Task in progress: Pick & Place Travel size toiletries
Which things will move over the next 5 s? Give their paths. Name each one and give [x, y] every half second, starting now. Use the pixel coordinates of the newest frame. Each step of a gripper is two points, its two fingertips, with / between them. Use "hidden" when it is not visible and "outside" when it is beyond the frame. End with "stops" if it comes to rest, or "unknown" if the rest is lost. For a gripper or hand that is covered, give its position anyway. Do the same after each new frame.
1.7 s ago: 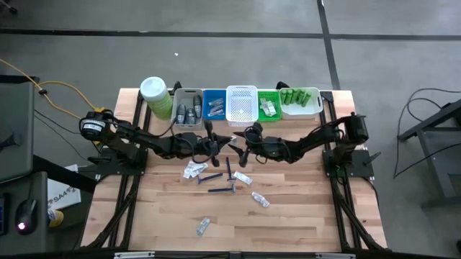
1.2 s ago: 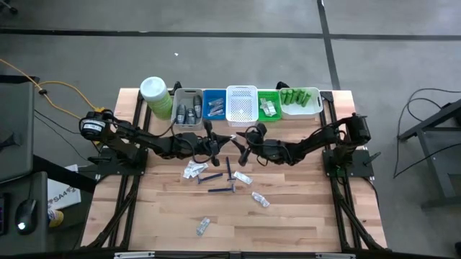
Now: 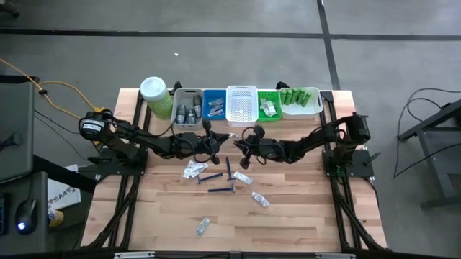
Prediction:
white sachet packet: [226, 136] [226, 136] [227, 137] [227, 138] [241, 127] [264, 108] [268, 105] stops
robot's left gripper: [231, 135]/[231, 135] [230, 135]/[230, 135] [232, 138]/[232, 138] [232, 138]/[232, 138] [229, 130]/[231, 138] [217, 121]/[221, 131] [210, 122]/[214, 130] [201, 127]/[205, 134] [185, 148]/[190, 154] [177, 162]/[182, 167] [181, 173]/[187, 175]
robot's right gripper: [234, 142]/[235, 141] [234, 143]/[239, 135] [233, 138]/[237, 131] [234, 138]/[234, 138] [237, 135]/[237, 135] [268, 107]/[268, 106] [270, 107]/[271, 107] [268, 111]/[274, 108] [269, 119]/[275, 115] [270, 130]/[274, 125] [271, 131]/[275, 126]

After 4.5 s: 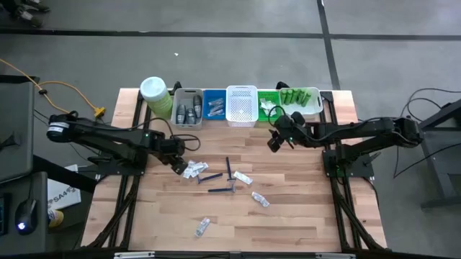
robot's left gripper: [178, 161]/[183, 166] [181, 173]/[187, 175] [182, 175]/[188, 176] [183, 176]/[189, 176] [184, 175]/[189, 175] [186, 175]/[191, 175] [187, 175]/[192, 175] [187, 168]/[191, 171] [186, 162]/[191, 165] [189, 157]/[191, 164] [192, 154]/[193, 162]

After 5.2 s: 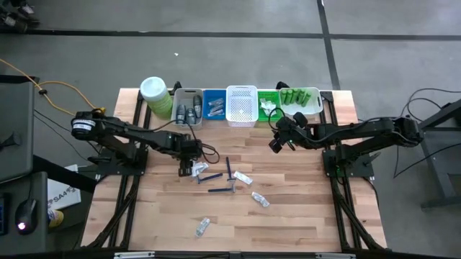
white sachet packet: [192, 166] [192, 166] [192, 166] [201, 164] [229, 145] [239, 140] [240, 140] [247, 130] [256, 118] [265, 107] [266, 107]
robot's left gripper: [192, 155]/[192, 162] [191, 157]/[191, 164] [191, 161]/[191, 161] [198, 154]/[198, 154] [225, 141]/[225, 141] [236, 136]/[236, 136] [236, 136]/[236, 136] [235, 136]/[235, 136] [234, 132]/[235, 137] [227, 121]/[232, 132] [227, 122]/[231, 133]
robot's right gripper: [273, 130]/[277, 125] [273, 130]/[277, 125] [273, 131]/[277, 126] [272, 133]/[276, 128] [265, 142]/[268, 137] [261, 143]/[264, 137] [243, 145]/[247, 134] [241, 141]/[243, 136] [243, 137]/[243, 137] [269, 113]/[269, 113] [271, 110]/[271, 110]

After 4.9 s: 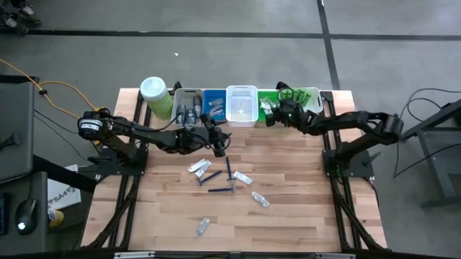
robot's left gripper: [227, 122]/[231, 133] [224, 123]/[229, 134] [209, 123]/[214, 133] [201, 134]/[206, 144] [186, 151]/[192, 160] [187, 161]/[189, 172] [190, 159]/[194, 168] [187, 165]/[189, 171] [188, 167]/[191, 173] [187, 171]/[191, 176] [187, 172]/[189, 175]
robot's right gripper: [271, 109]/[271, 109] [268, 110]/[272, 109] [264, 119]/[267, 116] [264, 158]/[264, 154] [264, 162]/[265, 157] stops

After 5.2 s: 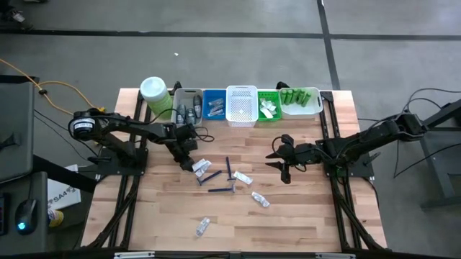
white sachet packet: [197, 165] [198, 165] [198, 165] [203, 154] [217, 137] [227, 127] [231, 125] [232, 125] [233, 122] [241, 113] [260, 106]
robot's left gripper: [187, 172]/[189, 175] [187, 171]/[188, 173] [188, 171]/[188, 171] [192, 156]/[192, 156] [212, 138]/[212, 138] [226, 130]/[226, 130] [228, 129]/[228, 129] [228, 128]/[228, 128] [228, 127]/[229, 130] [220, 117]/[223, 126] [217, 114]/[221, 123]
robot's right gripper: [265, 163]/[266, 158] [266, 163]/[266, 158] [266, 163]/[266, 158] [264, 163]/[265, 158] [249, 151]/[251, 146] [240, 133]/[244, 124] [232, 129]/[236, 120] [233, 125]/[235, 119] [234, 122]/[234, 122] [242, 108]/[242, 108] [266, 98]/[266, 98]

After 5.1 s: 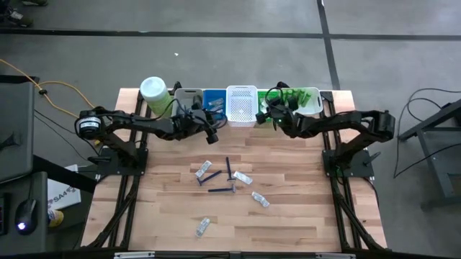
white sachet packet: [203, 169] [203, 169] [203, 169] [203, 169] [203, 169] [203, 169] [203, 169] [204, 168] [209, 163] [224, 152] [228, 143]
robot's left gripper: [217, 114]/[221, 122] [217, 114]/[221, 123] [213, 119]/[217, 127] [201, 154]/[198, 163] [205, 164]/[199, 172] [206, 166]/[200, 173] [206, 168]/[200, 175] [203, 170]/[201, 172] [209, 164]/[209, 164] [227, 151]/[227, 151] [231, 141]/[231, 141]
robot's right gripper: [267, 99]/[267, 99] [270, 102]/[272, 101] [264, 105]/[270, 102] [262, 106]/[268, 103] [262, 107]/[267, 103] [261, 107]/[267, 104] [261, 108]/[266, 104] [259, 110]/[265, 106] [250, 124]/[254, 119] [241, 144]/[242, 136] [238, 144]/[239, 137]

